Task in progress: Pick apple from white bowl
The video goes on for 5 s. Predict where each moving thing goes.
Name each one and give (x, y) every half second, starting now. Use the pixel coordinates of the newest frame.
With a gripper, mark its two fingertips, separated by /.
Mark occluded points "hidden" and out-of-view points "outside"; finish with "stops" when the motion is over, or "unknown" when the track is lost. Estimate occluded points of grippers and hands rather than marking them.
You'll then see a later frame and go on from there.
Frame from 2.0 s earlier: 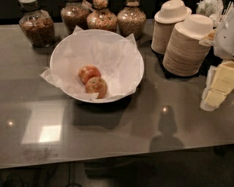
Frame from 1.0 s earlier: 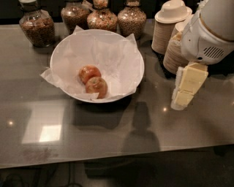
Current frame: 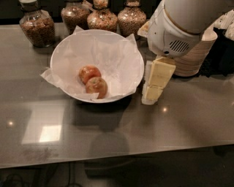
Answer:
robot gripper: (148, 102)/(139, 34) (139, 96)/(135, 30) (123, 81)/(121, 26) (117, 82)/(114, 33) (111, 82)/(108, 41) (106, 83)/(104, 47) (106, 83)/(105, 50) (105, 84)/(103, 56) (103, 85)/(102, 62) (103, 89)/(100, 67) (102, 93)/(97, 71)

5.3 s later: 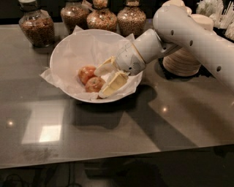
red-yellow apple: (96, 88) (93, 87) (88, 87) (88, 87) (88, 87) (87, 87) (97, 88) (102, 84) (103, 77) (104, 82) (104, 81)
red apple: (89, 76) (86, 75) (82, 74) (83, 74) (83, 74) (83, 74) (82, 75) (81, 77) (81, 78) (82, 84) (83, 86)
white paper-lined bowl: (97, 66) (94, 66) (90, 65) stops
robot gripper: (102, 96)/(95, 74) (98, 96)/(91, 75) (94, 96)/(87, 76) (93, 94)/(88, 77) (93, 94)/(88, 77) (92, 93)/(87, 77) (97, 91)/(93, 75) (101, 81)/(98, 73) (101, 78)/(99, 74) (103, 83)/(99, 70) (107, 96)/(98, 56)

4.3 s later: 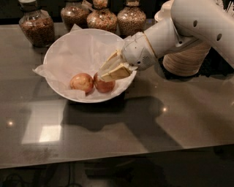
robot gripper: (101, 79)/(99, 75) (106, 92)/(98, 60) (103, 93)/(94, 51) (96, 85)/(89, 47) (94, 80)/(88, 46) (101, 84)/(95, 52) (105, 87)/(101, 57) (106, 91)/(104, 62) (106, 94)/(103, 67) (104, 94)/(103, 70) (104, 93)/(103, 71)

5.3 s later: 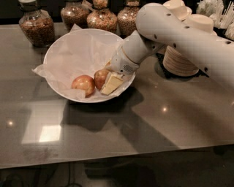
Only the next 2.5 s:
red-yellow apple: (105, 80) (105, 74) (106, 66) (114, 56) (117, 52) (118, 51)
robot gripper: (104, 93)/(103, 71) (104, 88)/(104, 65) (105, 80)/(105, 57) (113, 72)/(110, 46) (117, 69)/(113, 40) (118, 69)/(114, 38)

